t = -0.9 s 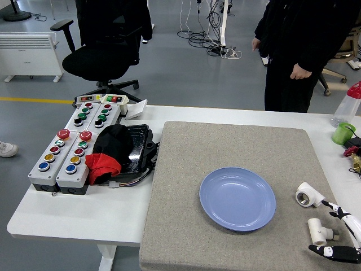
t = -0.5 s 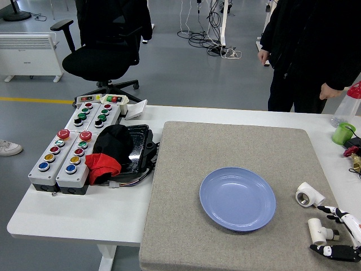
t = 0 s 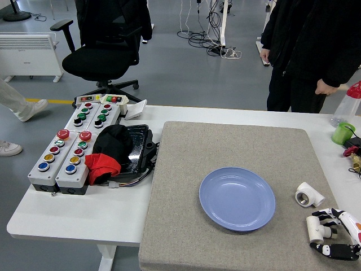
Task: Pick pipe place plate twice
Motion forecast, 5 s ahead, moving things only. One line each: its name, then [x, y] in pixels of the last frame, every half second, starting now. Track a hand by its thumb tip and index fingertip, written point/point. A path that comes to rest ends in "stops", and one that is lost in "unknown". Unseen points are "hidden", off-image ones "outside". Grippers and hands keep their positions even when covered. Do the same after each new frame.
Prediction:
white T-shaped pipe valve with metal end: [320, 230] [293, 210] [256, 198] [227, 198] [219, 196] stops
white pipe tee with threaded socket: [309, 195] [309, 195] [309, 195] [309, 195] [309, 195] [309, 195] [309, 195] [308, 193] [297, 186] [257, 188] [252, 196]
black and white robot hand: [310, 244]/[312, 214] [283, 225]/[284, 195] [248, 213]/[245, 183] [221, 210]/[218, 180] [215, 198]/[219, 160] [276, 188]/[287, 152] [294, 202]/[303, 171] [295, 203]/[299, 177] [286, 196]/[288, 172] [250, 201]/[245, 176] [240, 208]/[238, 174]
left hand of person in black: [267, 60]/[266, 63] [262, 45]/[259, 47] [256, 58]/[252, 60] [257, 56]/[254, 57] [269, 33]/[266, 34] [252, 57]/[249, 59] [256, 55]/[254, 57] outside [266, 73]/[263, 74] [239, 83]/[236, 84] [244, 89]/[240, 90]
right hand of person in black: [316, 93]/[320, 93] [298, 84]/[302, 85] outside outside [281, 86]/[285, 88] [325, 75]/[328, 78] [326, 88]/[329, 89] [322, 105]/[325, 106] outside [323, 86]/[327, 89] [324, 83]/[327, 85]
left hand of person in white: outside [23, 13]/[25, 18] [30, 11]/[32, 16] [35, 10]/[36, 16] [28, 12]/[30, 18] [17, 14]/[19, 20] [9, 21]/[12, 28] outside outside outside outside
right hand of person in white: outside [23, 11]/[25, 15] [30, 9]/[33, 13] [35, 7]/[38, 12] [29, 10]/[32, 16] [19, 14]/[21, 20] [11, 20]/[14, 27] outside outside outside outside

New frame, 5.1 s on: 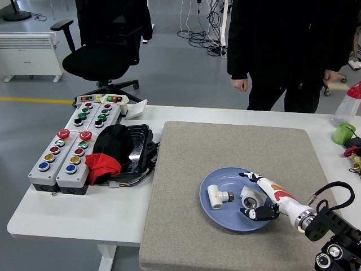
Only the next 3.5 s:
black and white robot hand: [240, 209]/[239, 174] [253, 178]/[267, 141] outside [360, 224]/[355, 187] [360, 222]/[349, 183] [360, 222]/[346, 184] stops
left hand of person in black: [246, 90]/[243, 91] [279, 86]/[276, 88] [288, 86]/[284, 87] [278, 92]/[273, 92] [259, 92]/[255, 89] [250, 83]/[247, 77] [246, 90]/[243, 85] [259, 126]/[254, 124]
right hand of person in black: [324, 82]/[327, 84] [356, 83]/[359, 85] outside outside [356, 112]/[359, 115] outside outside [335, 96]/[337, 97]

